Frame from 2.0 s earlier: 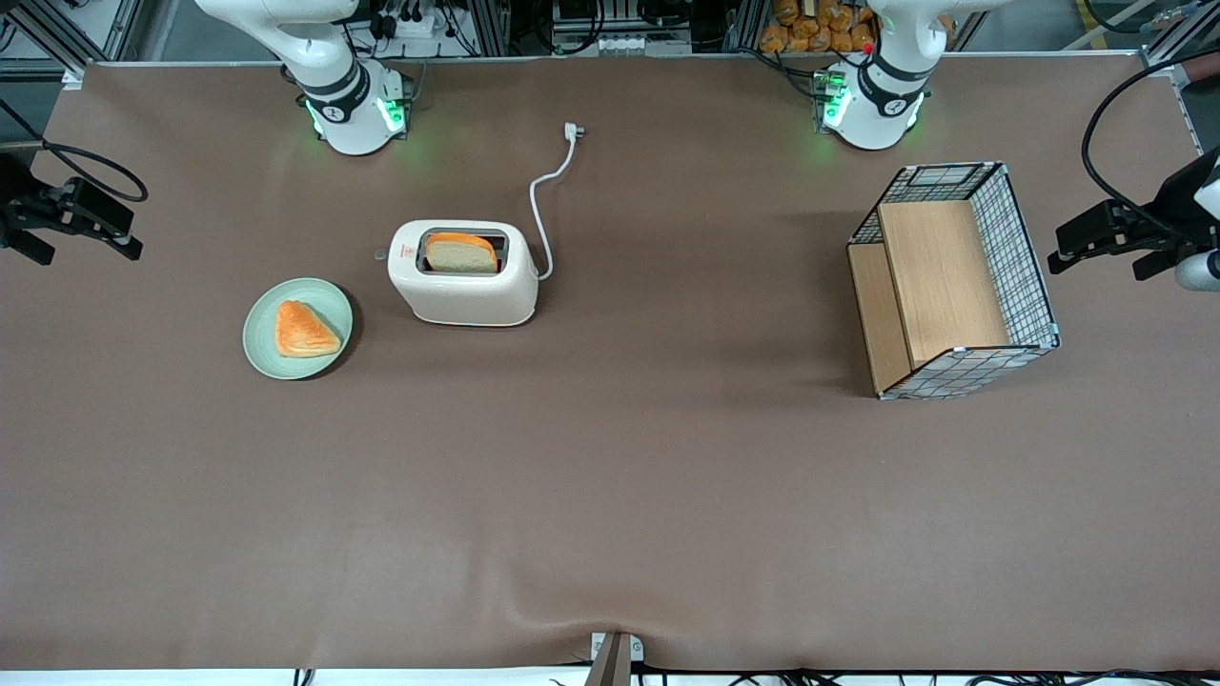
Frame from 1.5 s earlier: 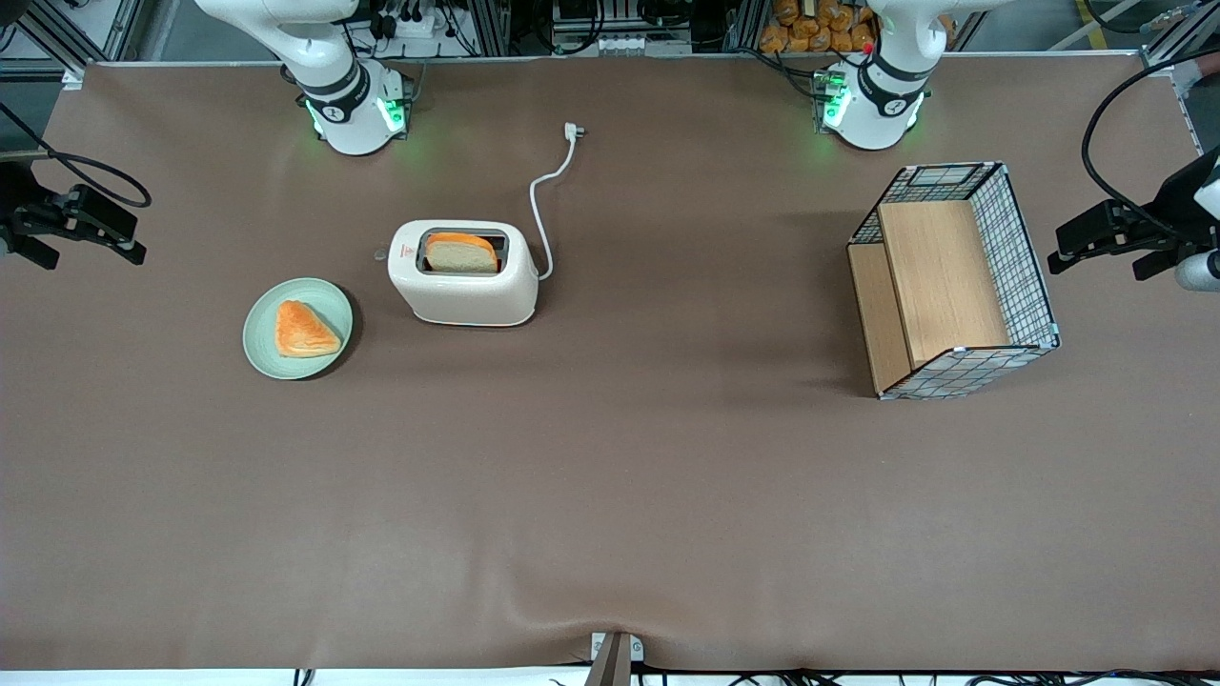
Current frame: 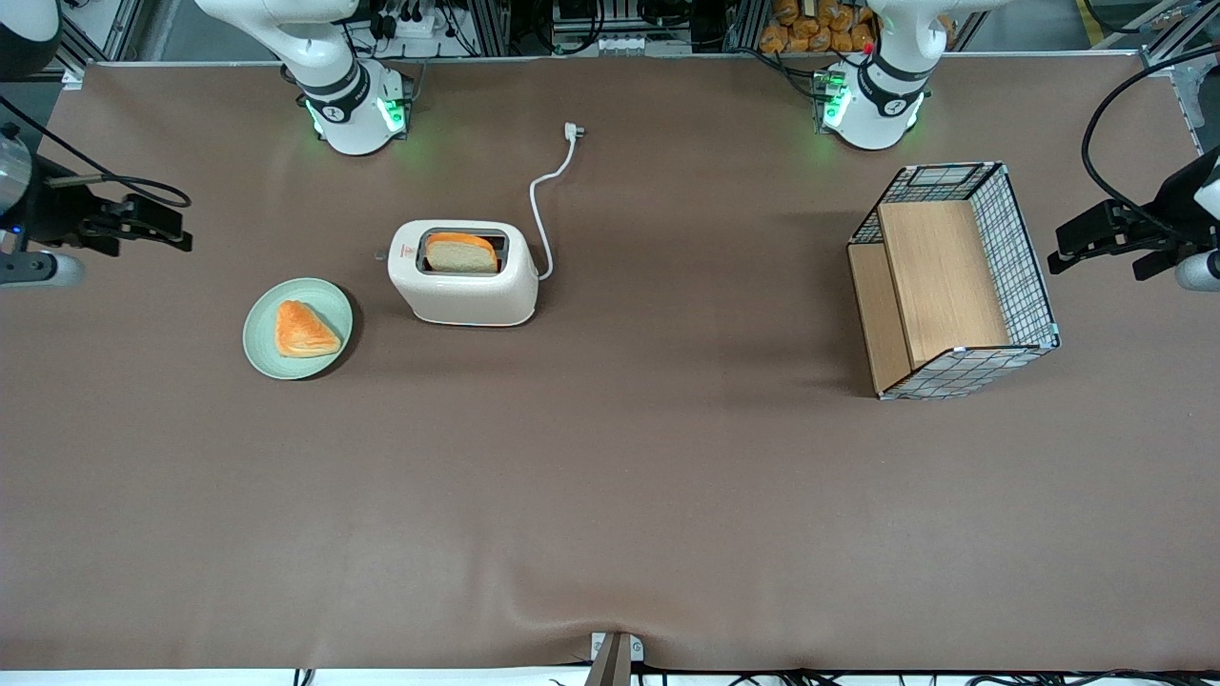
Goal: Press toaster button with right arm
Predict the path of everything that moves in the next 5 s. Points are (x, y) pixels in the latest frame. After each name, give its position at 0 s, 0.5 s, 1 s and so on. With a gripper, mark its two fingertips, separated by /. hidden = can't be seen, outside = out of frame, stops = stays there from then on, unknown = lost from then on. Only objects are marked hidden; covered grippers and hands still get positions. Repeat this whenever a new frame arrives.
gripper: (118, 249)/(187, 244) (225, 241)/(246, 240) (309, 235)/(310, 235) (328, 234)/(328, 234) (356, 239)/(357, 239) (368, 244)/(368, 244) (374, 249)/(375, 249) (382, 251)/(382, 251) (386, 257)/(386, 257) stops

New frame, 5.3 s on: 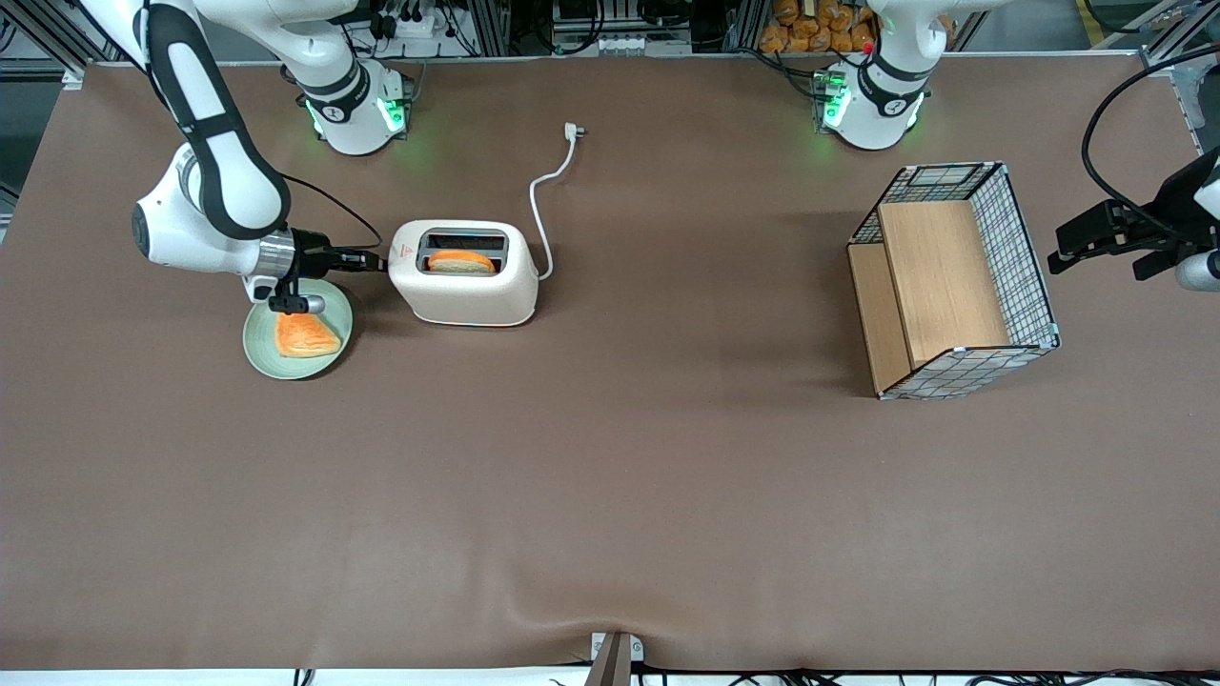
gripper: (392, 266)/(392, 266) (392, 268)/(393, 268) (392, 268)/(393, 268) (392, 268)/(392, 268) (387, 272)/(387, 272) (357, 292)/(361, 291) (277, 318)/(310, 305) (171, 325)/(228, 300) (111, 337)/(182, 310) (78, 275)/(153, 265) (66, 253)/(143, 250)

